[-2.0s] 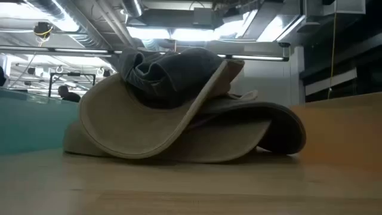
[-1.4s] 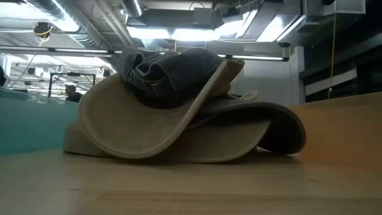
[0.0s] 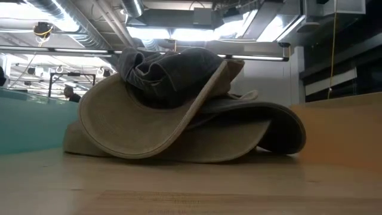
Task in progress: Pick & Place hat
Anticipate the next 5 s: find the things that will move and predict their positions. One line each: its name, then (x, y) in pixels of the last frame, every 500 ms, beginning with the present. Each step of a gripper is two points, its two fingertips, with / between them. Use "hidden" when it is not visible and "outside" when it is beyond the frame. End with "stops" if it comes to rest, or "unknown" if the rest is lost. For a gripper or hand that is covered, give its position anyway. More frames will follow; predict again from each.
dark gray baseball cap: (171, 78) (171, 78) (171, 78) (171, 78) (171, 78) (171, 78) (172, 78) (175, 78) (178, 75) (187, 50) (203, 32)
tan baseball cap: (157, 108) (157, 108) (157, 108) (157, 108) (157, 108) (157, 108) (158, 108) (162, 108) (165, 108) stops
robot's right gripper: outside outside outside outside (181, 10)/(177, 11) (160, 50)/(162, 51) (176, 69)/(178, 72) (181, 73)/(181, 73) (186, 57)/(186, 57) (199, 22)/(199, 22) outside

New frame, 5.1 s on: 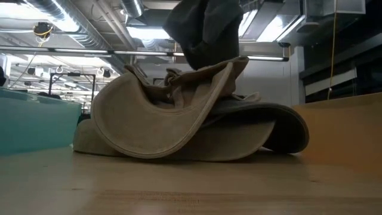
dark gray baseball cap: (205, 30) (208, 21) (209, 18) (207, 20) (203, 22) (193, 21) (186, 19) (183, 18) (181, 15) (179, 12) (186, 15)

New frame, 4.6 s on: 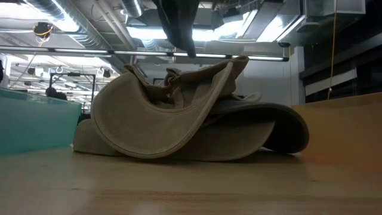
dark gray baseball cap: (178, 12) (188, 15) (197, 18) (225, 11) (270, 3) (320, 10) (351, 33) (376, 53) (377, 66) (378, 79) (379, 87)

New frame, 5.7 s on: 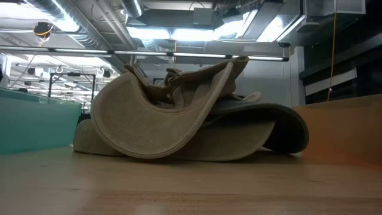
robot's left gripper: outside outside outside outside outside outside (126, 44)/(110, 44) (122, 28)/(104, 25) (111, 31)/(90, 28) (107, 26)/(85, 24) (110, 28)/(90, 28)
robot's right gripper: outside outside outside outside outside (242, 10)/(248, 21) (237, 50)/(244, 58) (249, 25)/(259, 40) (222, 43)/(237, 59) (220, 66)/(239, 81) (209, 93)/(215, 96)

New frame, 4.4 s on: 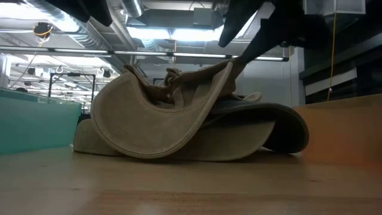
tan baseball cap: (165, 107) (161, 110) (171, 81) (171, 29) (172, 33) (167, 29) (165, 33) (154, 37) (105, 40) (41, 43) (16, 52)
robot's left gripper: (107, 26)/(85, 23) (109, 28)/(88, 27) outside outside outside (152, 6)/outside (153, 5)/(151, 2) (140, 10)/(140, 9) outside outside outside
robot's right gripper: (221, 51)/(239, 67) (207, 93)/(220, 101) (216, 63)/(217, 63) (211, 12)/(212, 11) (209, 17)/(210, 16) (204, 12)/(205, 11) (202, 9)/(203, 9) (193, 16)/(201, 15) (194, 14)/(209, 19) (202, 13)/(217, 19) (201, 15)/(216, 20)

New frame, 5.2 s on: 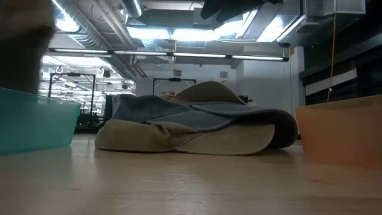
tan baseball cap: (18, 59) (16, 66) (9, 71) (5, 91) (5, 104) (5, 103) (5, 99) (7, 116) (7, 122) stops
robot's right gripper: (203, 17)/(218, 21) (204, 17)/(218, 20) (203, 17)/(218, 20) (203, 17)/(218, 20) (203, 17)/(218, 20) (204, 17)/(218, 20) (204, 17)/(218, 20) (207, 20)/(220, 21) (217, 29)/(230, 29) (221, 35)/(233, 34) (225, 78)/(234, 72)

